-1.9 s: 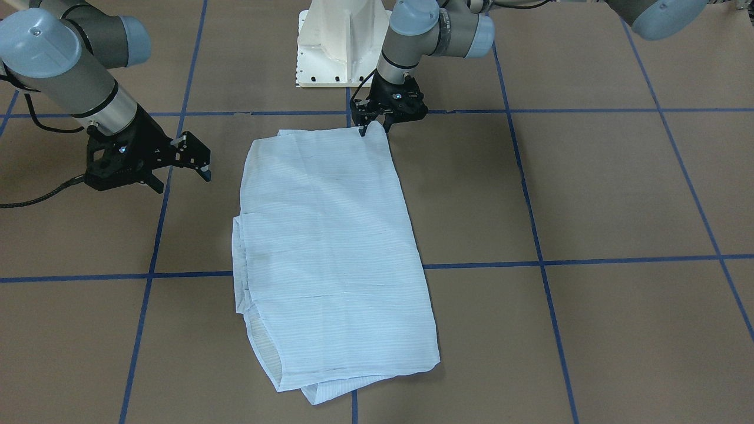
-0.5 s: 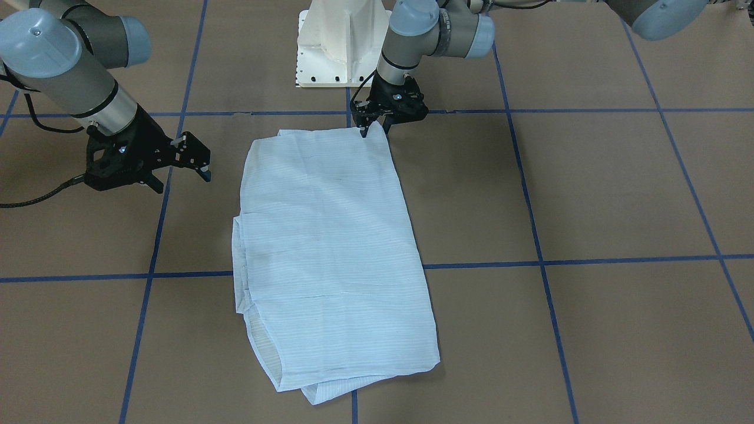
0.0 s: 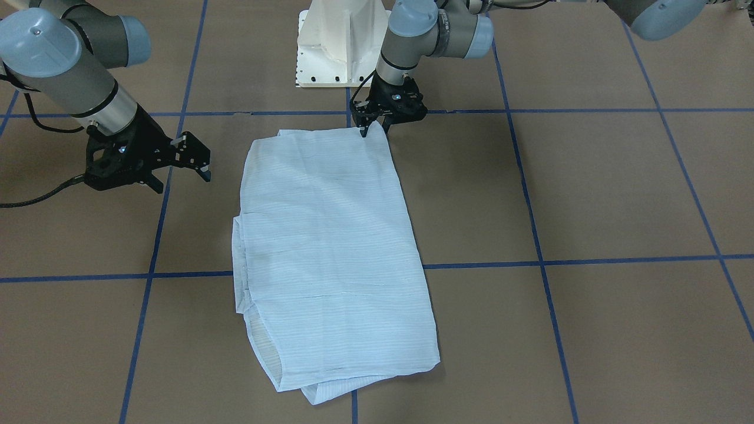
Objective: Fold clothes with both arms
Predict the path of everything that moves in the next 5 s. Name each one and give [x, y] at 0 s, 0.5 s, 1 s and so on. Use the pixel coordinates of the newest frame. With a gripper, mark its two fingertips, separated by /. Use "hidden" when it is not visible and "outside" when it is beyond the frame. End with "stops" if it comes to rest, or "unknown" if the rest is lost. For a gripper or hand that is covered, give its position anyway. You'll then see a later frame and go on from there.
robot's right gripper: [208, 179]/[164, 190] [208, 179]/[164, 190] [214, 175]/[171, 184] [265, 157]/[228, 154] [302, 140]/[269, 128] [303, 140]/[271, 127] [301, 143]/[269, 130] [300, 146]/[269, 133] [300, 145]/[274, 134] [293, 142]/[284, 138] [292, 136]/[291, 136]

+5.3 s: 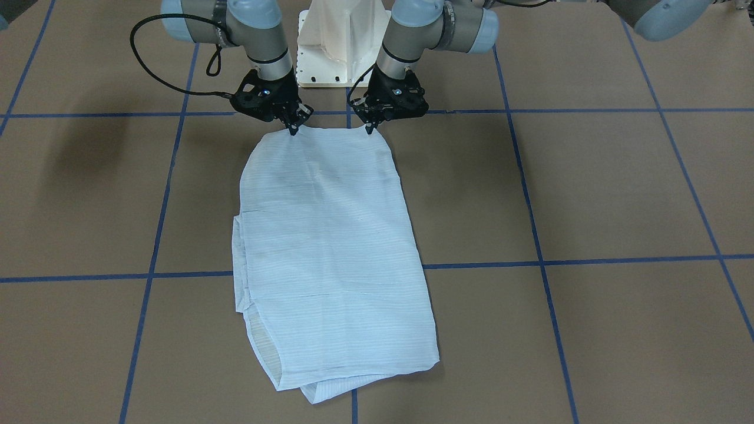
light blue striped garment: [332, 263] [332, 232] [332, 201] [332, 170] [332, 187] [333, 209] [333, 218] [333, 222] [334, 226] [336, 231] [337, 233]
robot's left gripper: [369, 129]/[369, 129] [370, 98]/[369, 98] [369, 66]/[368, 66] [375, 43]/[375, 42] [385, 90]/[385, 90] [393, 140]/[393, 140] [396, 196]/[395, 196] [401, 232]/[400, 232] [409, 256]/[409, 256] [409, 258]/[403, 259] [459, 250]/[424, 256]
robot's right gripper: [294, 130]/[294, 130] [300, 106]/[300, 106] [305, 61]/[305, 61] [303, 55]/[303, 55] [304, 105]/[304, 105] [310, 159]/[309, 159] [314, 205]/[313, 204] [311, 228]/[310, 227] [318, 253]/[318, 253] [320, 265]/[309, 260] [336, 265]/[295, 252]

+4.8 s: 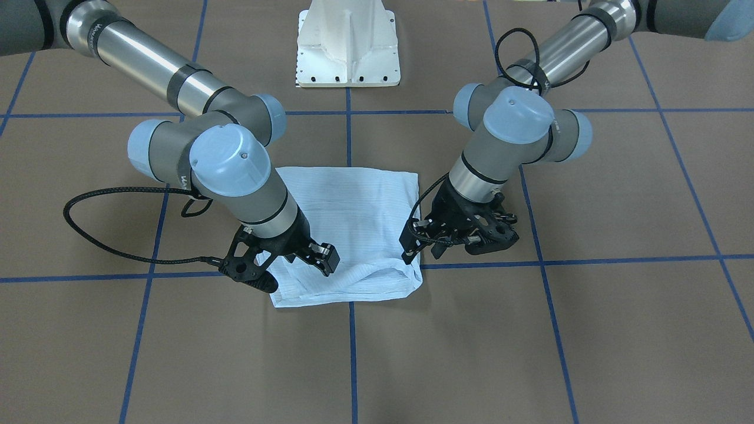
robot's left gripper: [431, 257]/[406, 261] [502, 242]/[464, 245] [627, 229]/[584, 224] outside/[740, 197] outside outside outside outside outside stops
robot's right gripper: [326, 270]/[297, 260] [338, 260]/[295, 253] [266, 262]/[216, 266] [98, 235]/[38, 246] outside outside outside outside outside outside outside

